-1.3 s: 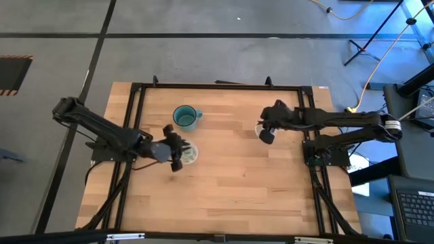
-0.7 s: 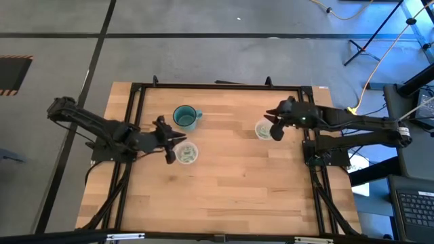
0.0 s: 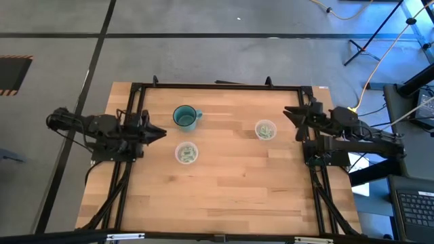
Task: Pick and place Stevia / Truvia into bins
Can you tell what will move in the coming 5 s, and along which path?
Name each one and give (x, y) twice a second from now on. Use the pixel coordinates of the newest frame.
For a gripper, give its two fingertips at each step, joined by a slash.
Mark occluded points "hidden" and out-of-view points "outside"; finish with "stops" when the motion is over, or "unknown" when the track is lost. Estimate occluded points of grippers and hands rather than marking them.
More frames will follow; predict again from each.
robot's left gripper: (167, 131)/(167, 133) (162, 127)/(162, 129) (162, 120)/(162, 122) (167, 123)/(167, 125) stops
robot's right gripper: (282, 112)/(284, 109) (289, 114)/(291, 110) (295, 110)/(296, 106) (283, 114)/(285, 111) (282, 115)/(284, 112) (281, 117)/(283, 114) (280, 116)/(282, 113) (275, 118)/(277, 115) stops

